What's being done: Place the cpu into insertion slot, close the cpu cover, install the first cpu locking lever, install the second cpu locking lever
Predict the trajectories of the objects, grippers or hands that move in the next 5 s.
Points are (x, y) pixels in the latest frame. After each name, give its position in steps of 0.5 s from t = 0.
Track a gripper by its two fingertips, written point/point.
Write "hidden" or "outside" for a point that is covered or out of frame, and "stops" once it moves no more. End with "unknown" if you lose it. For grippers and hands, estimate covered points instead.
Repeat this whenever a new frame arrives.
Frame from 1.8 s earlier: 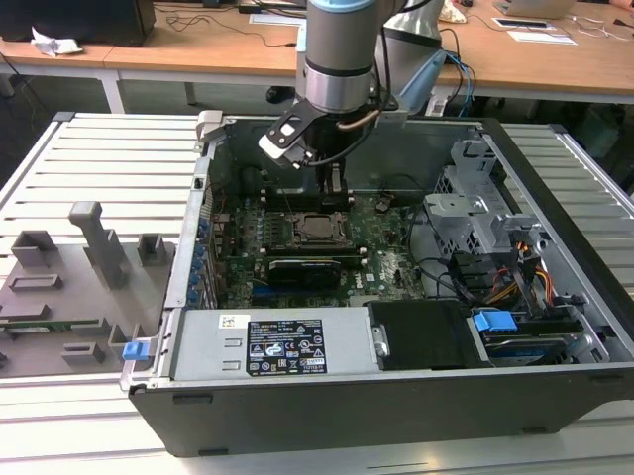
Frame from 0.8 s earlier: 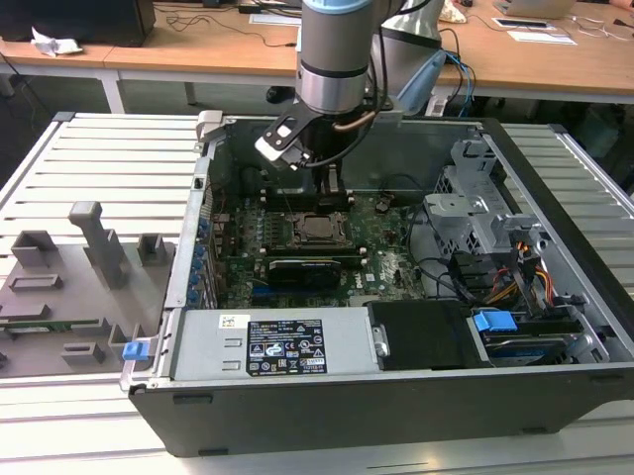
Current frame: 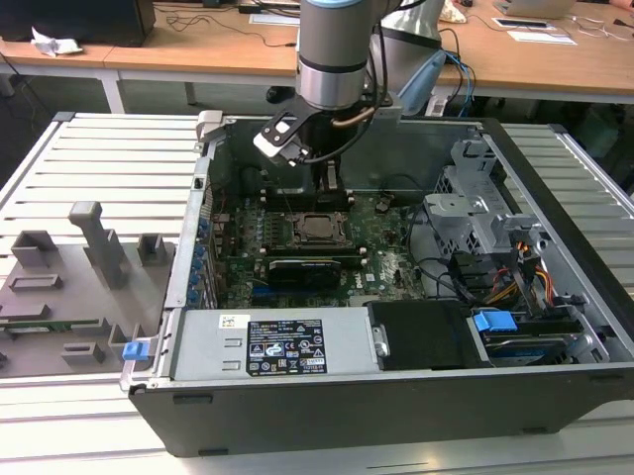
gripper: (321, 211)/(321, 210) (322, 199)/(322, 199) (323, 193)/(323, 193) stops

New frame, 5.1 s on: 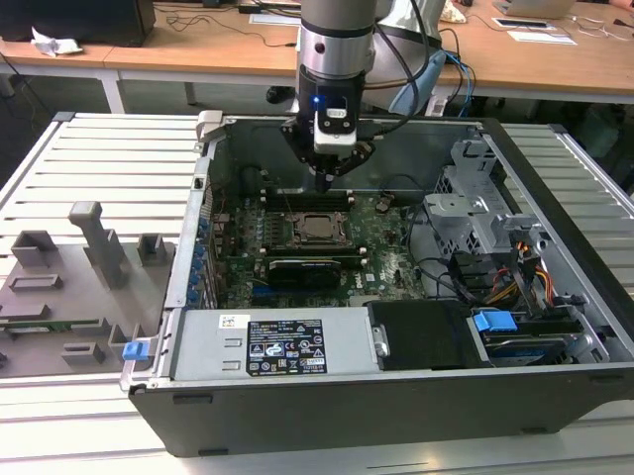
gripper: (322, 192)/(321, 192) (321, 192)/(321, 192) (321, 192)/(321, 192) (321, 192)/(320, 192) (321, 192)/(320, 192) (320, 192)/(320, 192) (314, 192)/(314, 192) (297, 195)/(296, 195) (288, 197)/(288, 197) (277, 199)/(277, 199) (273, 199)/(273, 199)

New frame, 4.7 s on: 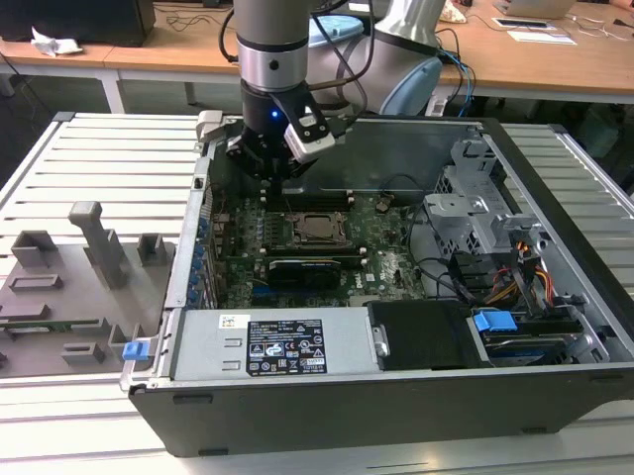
metal CPU locking lever: (286, 201) (286, 201) (286, 201) (288, 201) (296, 202) (305, 203) (313, 204) stops
gripper: (274, 200)/(274, 200) (273, 198)/(272, 198) (271, 194)/(271, 194) (271, 193)/(270, 193) (275, 192)/(275, 192) (286, 193)/(286, 193) (305, 194)/(304, 194) (316, 195)/(315, 195) stops

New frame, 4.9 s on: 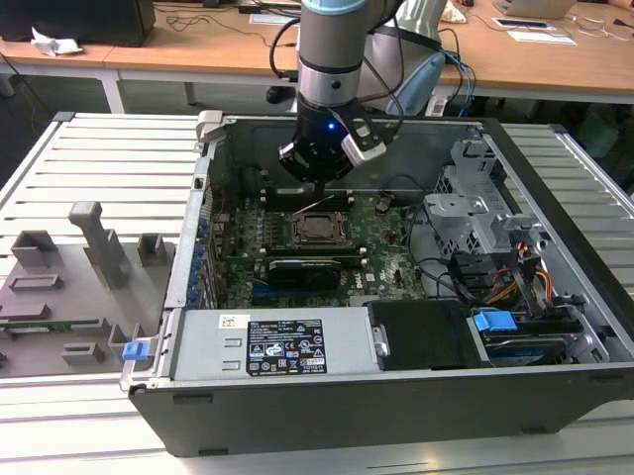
gripper: (317, 199)/(317, 199) (319, 199)/(318, 199) (321, 200)/(321, 200) (324, 201)/(323, 201) (326, 204)/(326, 204) (326, 205)/(326, 205) stops

